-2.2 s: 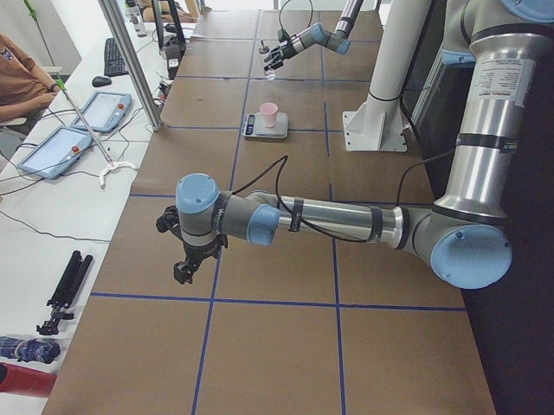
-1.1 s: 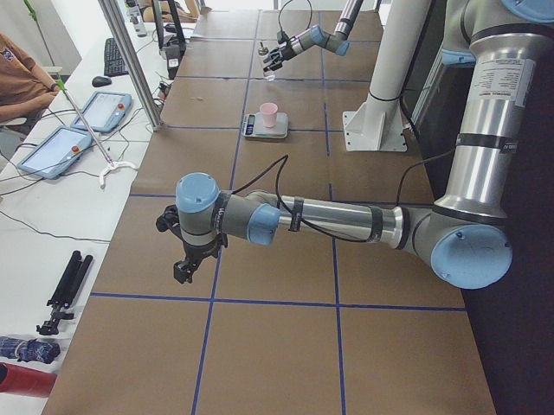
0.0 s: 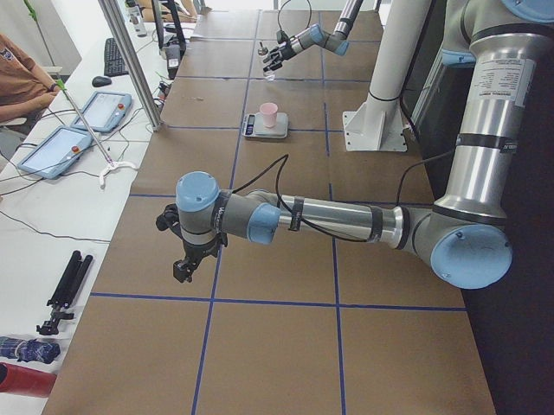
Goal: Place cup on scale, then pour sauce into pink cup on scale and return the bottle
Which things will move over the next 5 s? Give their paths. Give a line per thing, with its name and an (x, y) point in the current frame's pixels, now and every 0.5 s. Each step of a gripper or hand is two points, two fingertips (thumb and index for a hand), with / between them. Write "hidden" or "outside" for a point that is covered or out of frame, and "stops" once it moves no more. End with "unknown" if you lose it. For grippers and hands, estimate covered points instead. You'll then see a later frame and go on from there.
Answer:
robot's right gripper: (265, 71)/(264, 63) (265, 70)/(264, 63) (265, 70)/(264, 63) (265, 71)/(265, 62) (266, 71)/(265, 60) (268, 66)/(267, 56) (271, 66)/(270, 56) (278, 62)/(276, 52) (284, 56)/(281, 46) (289, 43)/(285, 35) (283, 25)/(280, 18)

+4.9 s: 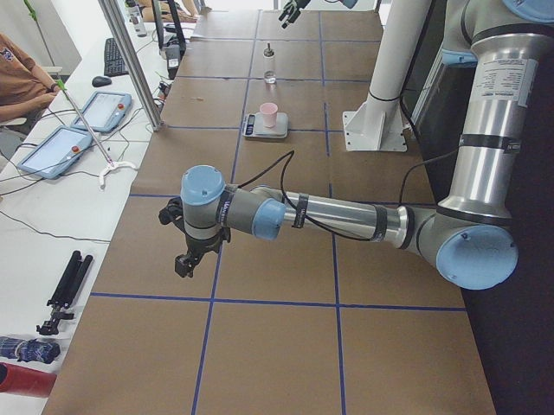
robot's left gripper: (190, 274)/(215, 252) (191, 272)/(215, 251) (191, 270)/(216, 249) (195, 274)/(219, 252) (196, 275)/(220, 254) (198, 278)/(222, 256) (207, 287)/(230, 264) (228, 309)/(248, 283) (243, 317)/(259, 288) stops
robot's right gripper: (284, 29)/(281, 22) (279, 14)/(275, 8) outside outside (274, 5)/outside outside outside (284, 2)/outside (282, 4)/outside (281, 6)/outside (278, 7)/(278, 0)

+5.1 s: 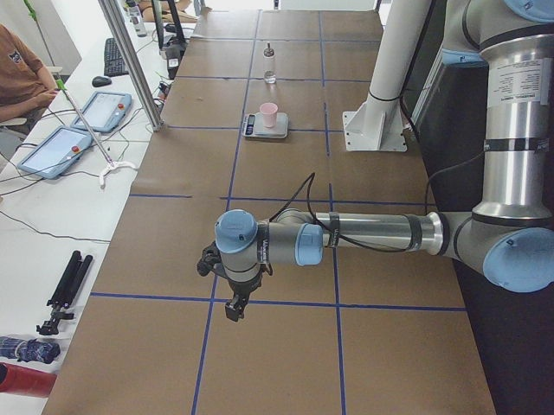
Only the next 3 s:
reacher stick with green handle: (90, 131) (90, 130) (90, 125) (65, 44) (46, 19) (30, 21) (16, 23)
person's hand: (56, 86)/(59, 91) (59, 83)/(63, 90) (62, 80)/(66, 90) (54, 76)/(61, 83) (51, 74)/(59, 80) (50, 72)/(57, 78) (48, 71)/(55, 76)
robot's left gripper: (241, 315)/(257, 286) (241, 312)/(252, 281) (242, 308)/(250, 276) (242, 308)/(250, 276) (240, 306)/(249, 275) stops

